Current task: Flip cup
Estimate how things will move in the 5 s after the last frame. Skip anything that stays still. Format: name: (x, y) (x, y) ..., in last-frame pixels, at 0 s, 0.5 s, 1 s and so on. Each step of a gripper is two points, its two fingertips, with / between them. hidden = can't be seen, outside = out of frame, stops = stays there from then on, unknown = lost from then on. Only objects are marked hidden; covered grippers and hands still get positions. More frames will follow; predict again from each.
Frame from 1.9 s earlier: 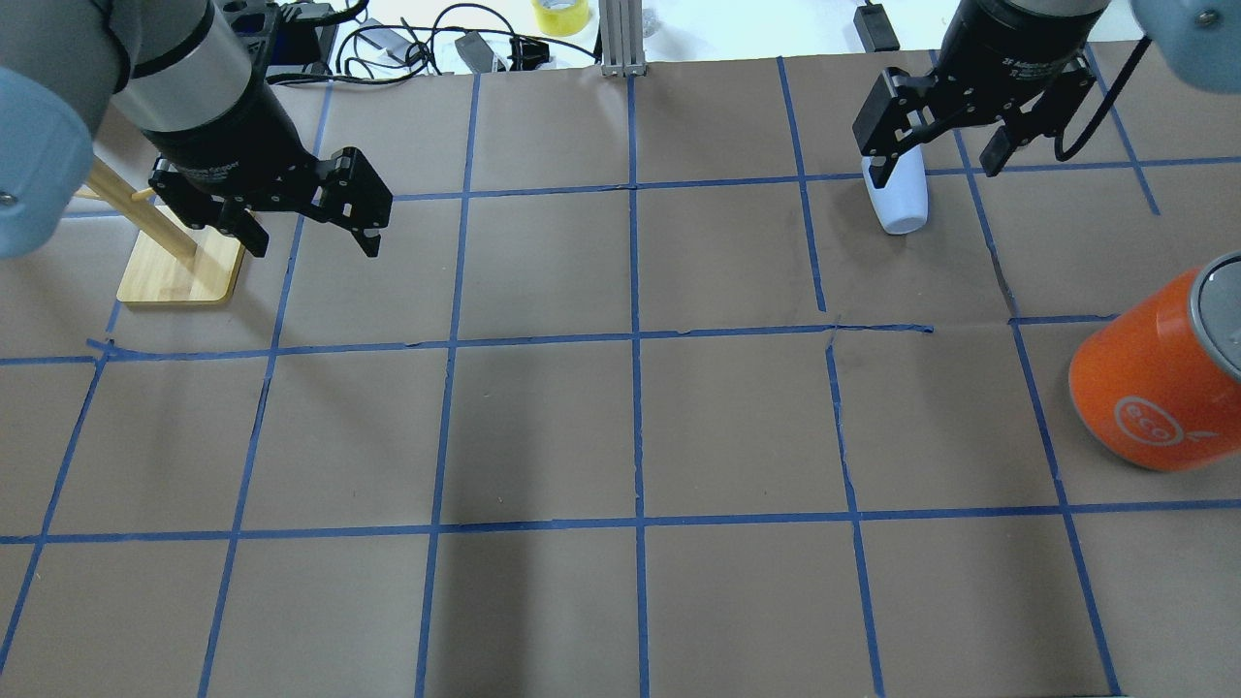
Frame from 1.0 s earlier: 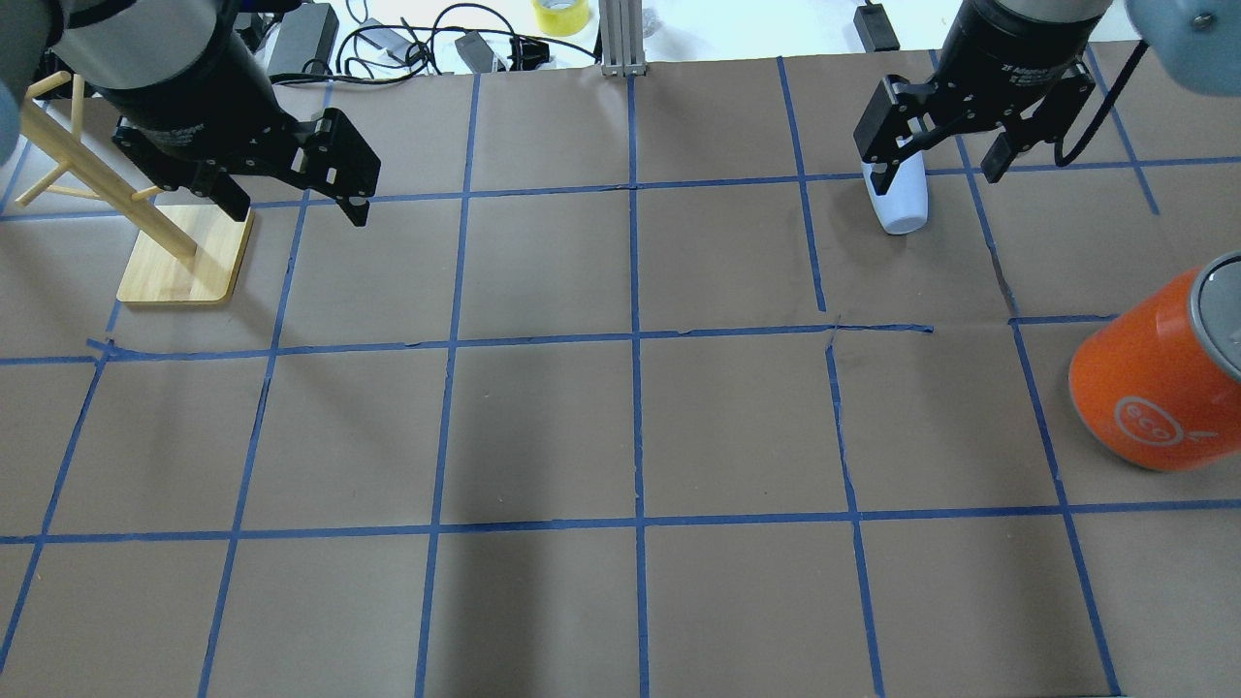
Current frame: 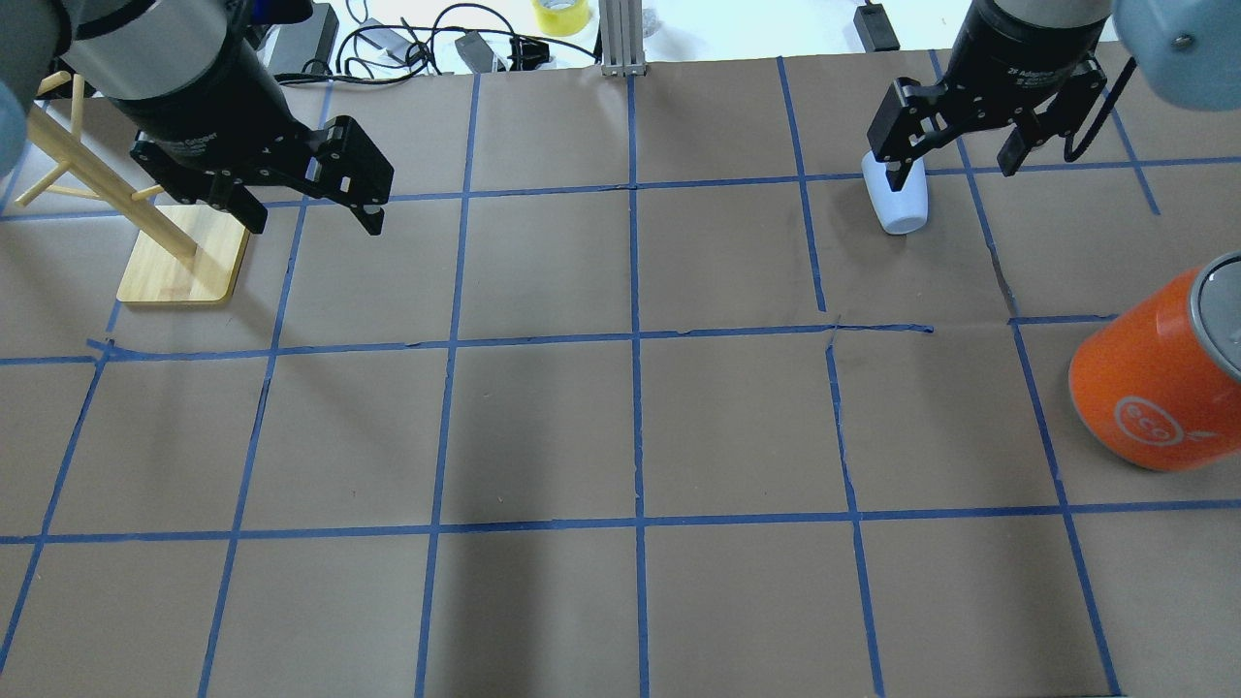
pale blue cup: (896, 188) (896, 188) (896, 188) (896, 188) (898, 189) (901, 190) (899, 190) (897, 183) (841, 166) (741, 161) (621, 213)
robot's right gripper: (895, 180)/(998, 167) (886, 174)/(983, 161) (855, 167)/(937, 156) (855, 167)/(925, 160) (857, 171)/(923, 165) (876, 180)/(941, 172) (873, 190)/(937, 181) (874, 193)/(930, 187) (829, 171)/(882, 157) (705, 182)/(743, 143) (609, 242)/(614, 189)

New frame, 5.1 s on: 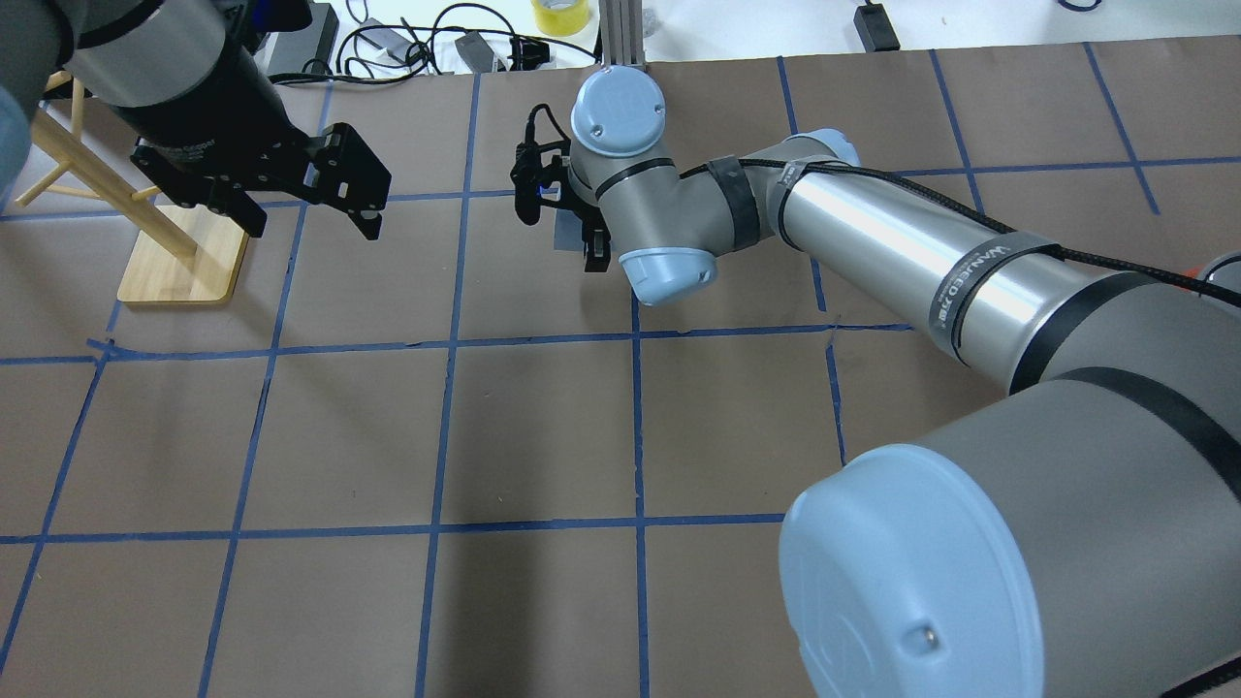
pale blue cup: (593, 227) (572, 264) (558, 290) stops
robot's left gripper: (267, 229)/(372, 229) (264, 228)/(369, 229) (264, 228)/(368, 230) (267, 227)/(371, 229) (266, 228)/(369, 229) (265, 227)/(369, 228) (286, 221)/(381, 216) (383, 235)/(455, 218) (460, 274)/(515, 252) (499, 298)/(545, 276) (548, 290)/(575, 267)
robot's right gripper: (592, 254)/(593, 201) (561, 291)/(553, 239) (560, 317)/(551, 266) (560, 319)/(550, 268) (559, 324)/(549, 269) (554, 314)/(544, 253) (569, 275)/(571, 207) (644, 238)/(688, 183) (750, 197)/(825, 174) (810, 197)/(905, 185) (819, 191)/(918, 184)

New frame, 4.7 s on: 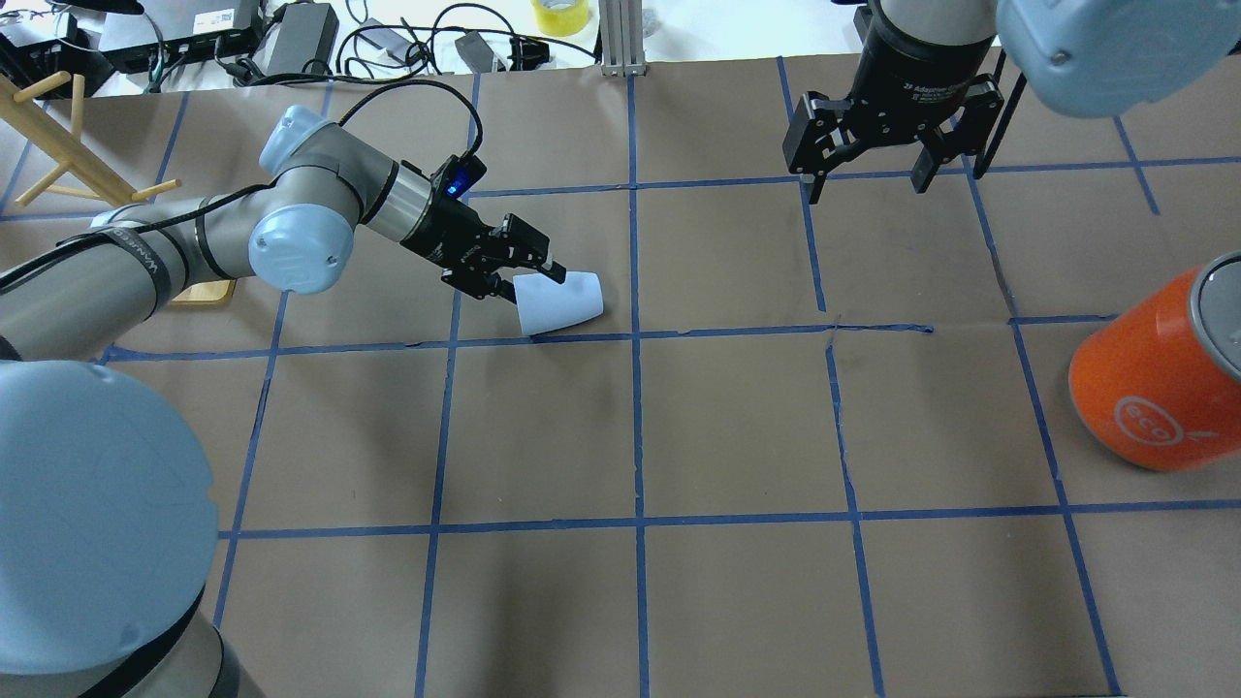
pale blue cup: (558, 302) (561, 290) (562, 276) (519, 228) (434, 192) (375, 182) (371, 201) (367, 219) stops
robot's left gripper: (523, 298)/(561, 274) (558, 286)/(577, 269) (568, 255)/(570, 252) (532, 205)/(535, 202) (452, 167)/(456, 166) (389, 174)/(393, 174) (378, 201)/(382, 202) (384, 215)/(388, 217) (364, 199)/(392, 207) (331, 155)/(401, 171) (284, 174)/(374, 178)
robot's right gripper: (814, 195)/(912, 186) (821, 190)/(920, 183) (826, 192)/(924, 187) (819, 183)/(917, 179) (818, 188)/(915, 184) (820, 186)/(918, 182) (817, 186)/(914, 181) (818, 194)/(915, 189) (820, 190)/(917, 183) (825, 184)/(922, 178) (838, 177)/(936, 172)

